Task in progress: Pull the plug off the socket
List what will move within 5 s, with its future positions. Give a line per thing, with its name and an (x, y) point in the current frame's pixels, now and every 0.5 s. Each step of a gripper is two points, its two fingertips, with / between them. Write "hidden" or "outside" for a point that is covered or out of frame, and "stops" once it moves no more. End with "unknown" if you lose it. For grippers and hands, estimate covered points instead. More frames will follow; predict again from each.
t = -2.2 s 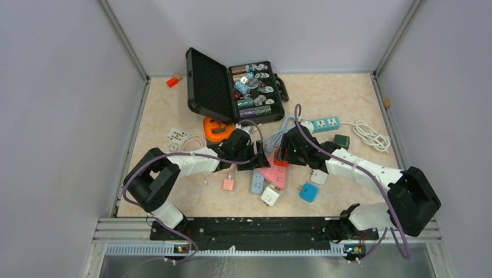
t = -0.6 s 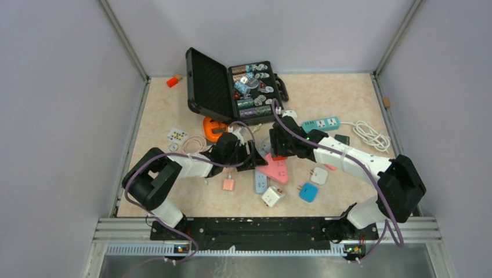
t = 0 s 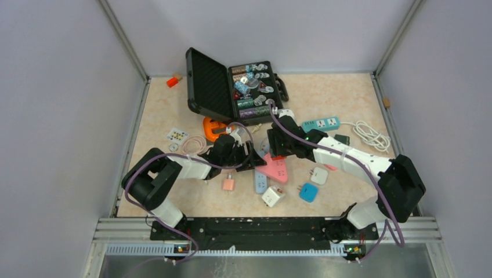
red cube plug adapter: (279, 153) (280, 151) (281, 149) (281, 148) (285, 139) (293, 121) (306, 133) (309, 145) stops
robot's left gripper: (254, 169)/(264, 166) (255, 169)/(264, 166) (258, 167)/(267, 164) (258, 166)/(267, 162) (258, 165)/(266, 162) (258, 165)/(266, 162) (258, 164)/(265, 162) stops
robot's right gripper: (272, 150)/(285, 147) (275, 148)/(287, 147) (279, 147)/(292, 145) (275, 145)/(288, 141) (277, 142)/(290, 139) (288, 119)/(301, 120) (303, 141)/(314, 146) (302, 142)/(317, 150) (303, 135)/(321, 141) (284, 157)/(298, 161) (279, 160)/(290, 166)

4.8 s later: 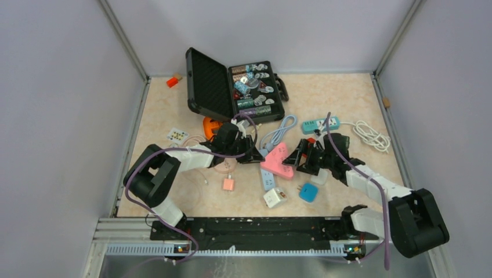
pink triangular socket: (278, 162) (277, 161) (270, 157) (269, 157) (267, 155) (265, 154) (266, 154) (267, 154) (268, 154) (267, 152) (267, 150)
light blue power strip: (266, 171) (266, 171) (261, 168) (260, 166) (258, 164) (256, 164) (256, 163) (257, 162) stops
robot's left gripper: (260, 161)/(262, 161) (260, 160)/(262, 160) (253, 155)/(255, 155) (239, 158)/(247, 156) (244, 170)/(250, 169) (248, 171)/(255, 170) (250, 172)/(256, 171) (252, 173)/(257, 171) stops
robot's right gripper: (283, 162)/(296, 168) (277, 161)/(285, 166) (275, 160)/(277, 162) (274, 158)/(276, 160) (273, 156)/(275, 159) (269, 156)/(271, 159) (270, 156)/(272, 158) (272, 155)/(273, 158) (271, 154)/(273, 157) (271, 152)/(273, 155) (271, 151)/(273, 153)

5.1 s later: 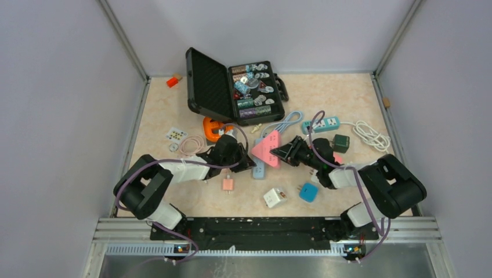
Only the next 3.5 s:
pink triangular socket: (268, 150) (264, 135) (281, 137) (284, 156) (277, 156) (285, 162) stops
robot's left gripper: (251, 167)/(255, 166) (251, 166)/(254, 164) (244, 168)/(253, 166) (231, 155)/(251, 153) (217, 149)/(239, 146) (209, 145)/(232, 142) (191, 136)/(216, 132) (140, 131)/(165, 122)
robot's right gripper: (271, 151)/(273, 153) (269, 137)/(270, 139) (285, 139)/(288, 141) (286, 158)/(290, 160) (277, 156)/(282, 159) (286, 164)/(299, 170) (305, 133)/(325, 139) (391, 117)/(417, 132)

